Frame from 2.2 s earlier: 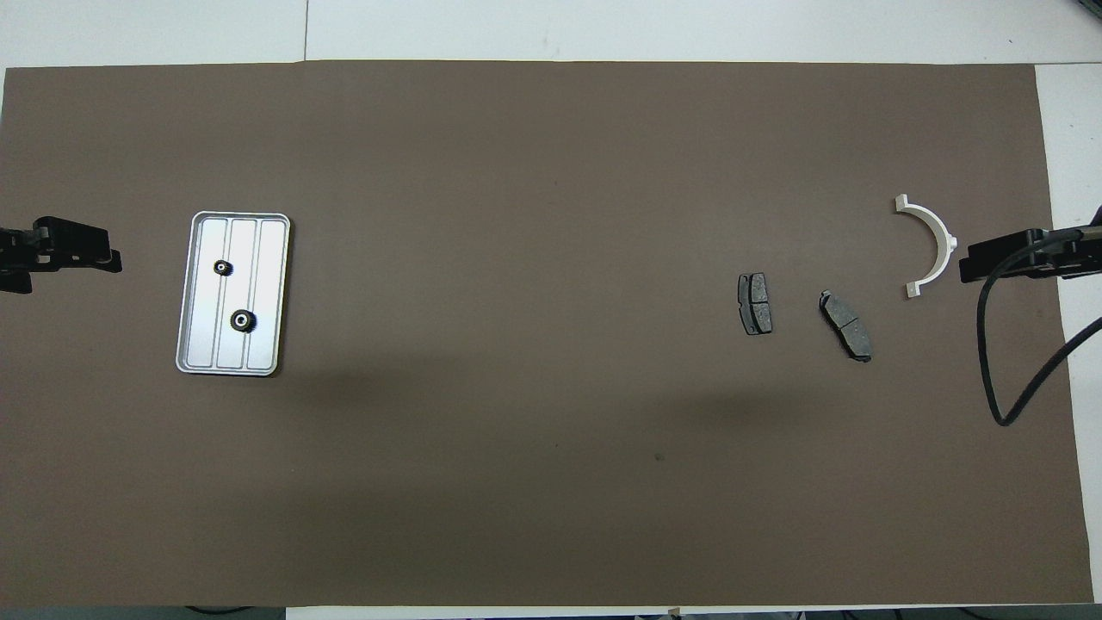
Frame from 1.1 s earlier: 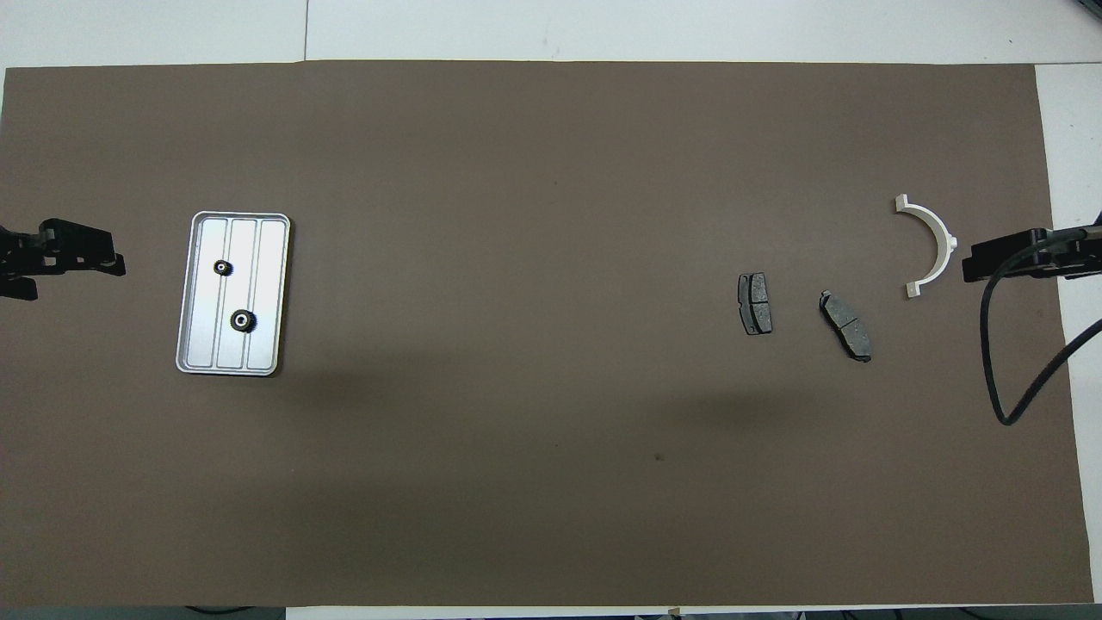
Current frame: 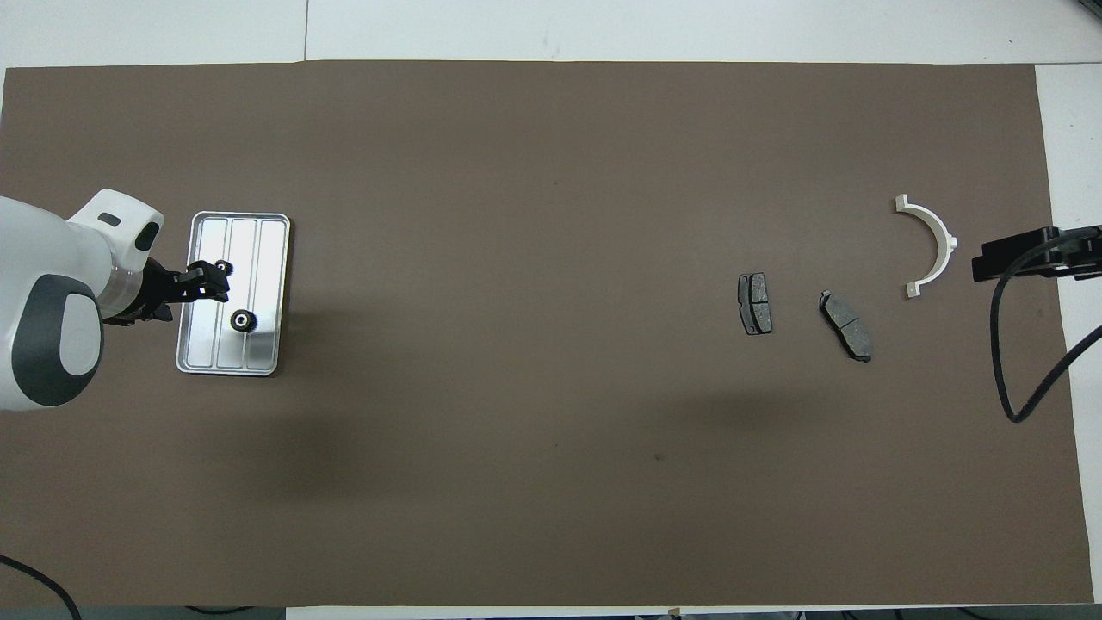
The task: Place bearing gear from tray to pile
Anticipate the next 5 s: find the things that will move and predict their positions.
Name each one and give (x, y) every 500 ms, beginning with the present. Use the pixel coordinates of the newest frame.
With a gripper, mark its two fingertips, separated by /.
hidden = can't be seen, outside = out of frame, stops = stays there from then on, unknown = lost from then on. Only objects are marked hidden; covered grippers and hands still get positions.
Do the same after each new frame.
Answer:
large black bearing gear: (243, 320) (243, 320) (243, 320) (243, 320) (243, 320) (244, 317) (328, 274) (394, 270) hidden hidden hidden
robot's left gripper: (213, 287)/(161, 306) (246, 292)/(198, 309) (249, 298)/(205, 312) (250, 301)/(208, 315) (242, 304)/(220, 312) (235, 284)/(213, 293) (321, 258)/(299, 270) (449, 252)/(430, 266) (468, 262)/(449, 274) (470, 276)/(452, 288) (480, 264)/(445, 290)
robot's right gripper: (1076, 268)/(982, 269) (1075, 268)/(981, 269) (1085, 271)/(991, 269) (1086, 264)/(992, 262) (1087, 259)/(992, 256) (1085, 257)/(991, 255) (1085, 253)/(991, 251) (1080, 245)/(988, 242) (1060, 218)/(973, 214) (990, 132)/(911, 133) (840, 103)/(767, 107)

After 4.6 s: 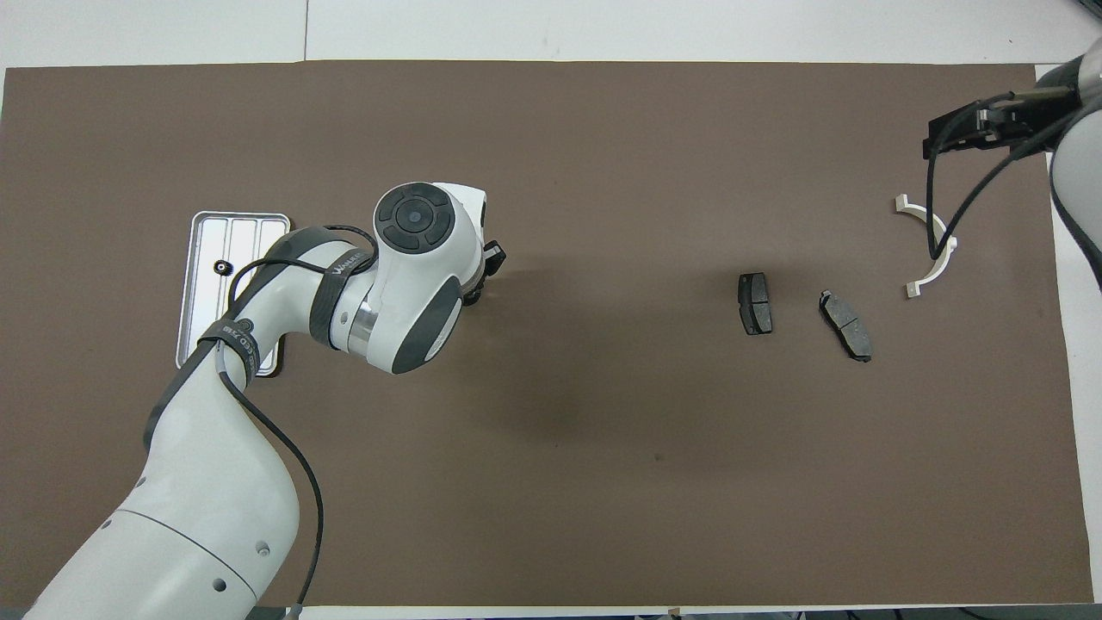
robot's left gripper: (471, 276)/(452, 288) (479, 264)/(444, 290) (407, 235)/(371, 263) (282, 227)/(239, 249) (215, 239)/(175, 253) (215, 248)/(183, 258) (219, 252)/(189, 262) (223, 258)/(198, 266) stops
robot's right gripper: (972, 122)/(894, 123) (819, 104)/(747, 108) (750, 118)/(680, 127) (647, 171)/(580, 180) (571, 228)/(505, 237) (537, 277)/(473, 290) (519, 292)/(455, 304) (517, 292)/(456, 304) (496, 290)/(436, 303) (499, 279)/(440, 291) (494, 282)/(441, 293)

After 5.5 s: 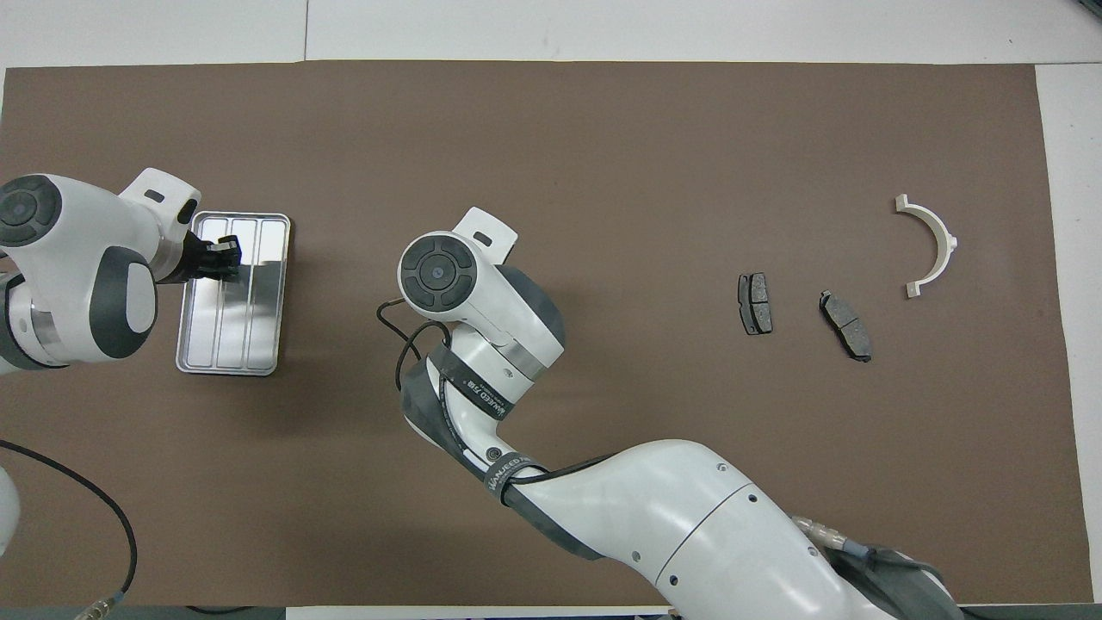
small black bearing gear: (222, 267) (222, 267) (279, 255) (352, 240) hidden hidden hidden hidden hidden hidden (546, 296)
robot's left gripper: (221, 259)/(206, 263) (222, 259)/(207, 264) (234, 246)/(219, 253) (329, 220)/(315, 232) (493, 250)/(483, 264) (572, 276)/(562, 289) (563, 279)/(553, 291) (549, 285)/(540, 297) (535, 251)/(505, 295) (427, 202)/(384, 260) (251, 217)/(179, 272)
robot's right gripper: (487, 283)/(446, 292) (477, 283)/(456, 288) (503, 251)/(480, 254) (637, 165)/(611, 167) (843, 119)/(816, 120) (909, 144)/(883, 144) (881, 190)/(856, 190) (878, 201)/(854, 201) (866, 214)/(843, 214) (858, 222)/(836, 222) (852, 226)/(831, 226)

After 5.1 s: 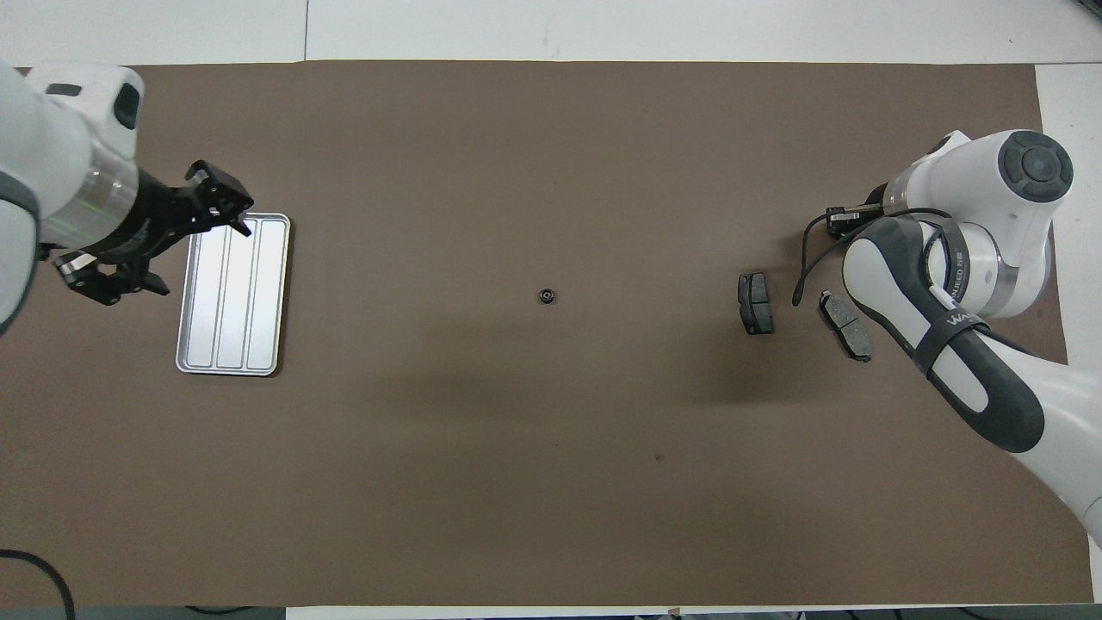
robot's left gripper: (232, 222)/(156, 276) (68, 285)/outside (36, 297)/outside (70, 274)/outside (74, 271)/outside stops
robot's right gripper: (852, 226)/(831, 227) (853, 226)/(828, 227) (871, 219)/(825, 221) (831, 155)/(779, 160) (682, 172)/(630, 182) (612, 224)/(565, 235) (573, 260)/(529, 270) (573, 272)/(536, 280) (565, 277)/(528, 286) stops

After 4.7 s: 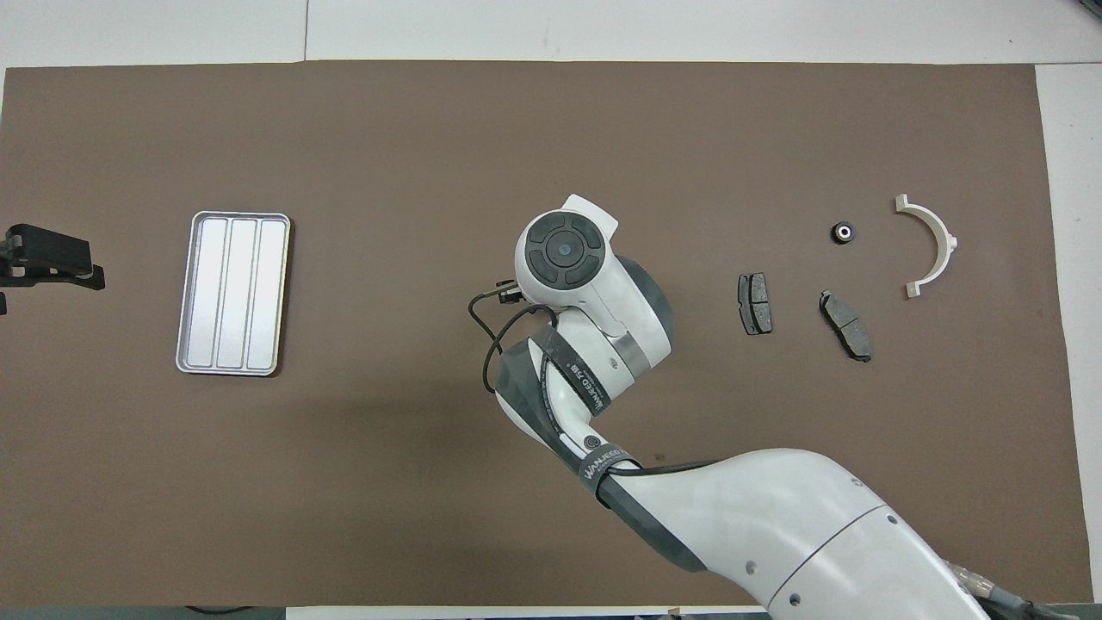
robot's right gripper: (566, 282)/(529, 290) (566, 283)/(529, 291) (561, 290)/(525, 299) (562, 289)/(526, 298) (552, 290)/(537, 293) (584, 258)/(569, 260) (704, 189)/(687, 190) (803, 177)/(787, 179) (792, 207)/(777, 209) (787, 230)/(772, 232) (799, 235)/(785, 238)

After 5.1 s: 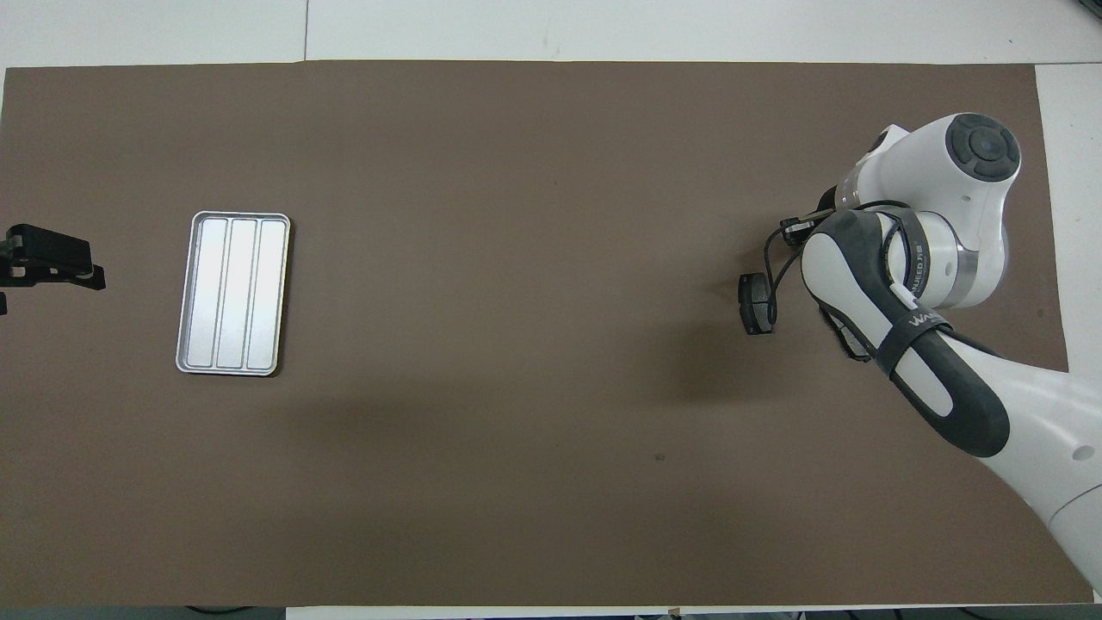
robot's right gripper: (802, 235)/(787, 238) (804, 239)/(790, 241) (815, 235)/(777, 242) (876, 197)/(812, 209) (972, 193)/(894, 206) (1053, 222)/(962, 234) (1054, 229)/(960, 234) (1062, 226)/(963, 234) (1079, 261)/(982, 265) (1089, 249)/(990, 253) (1095, 239)/(995, 242)

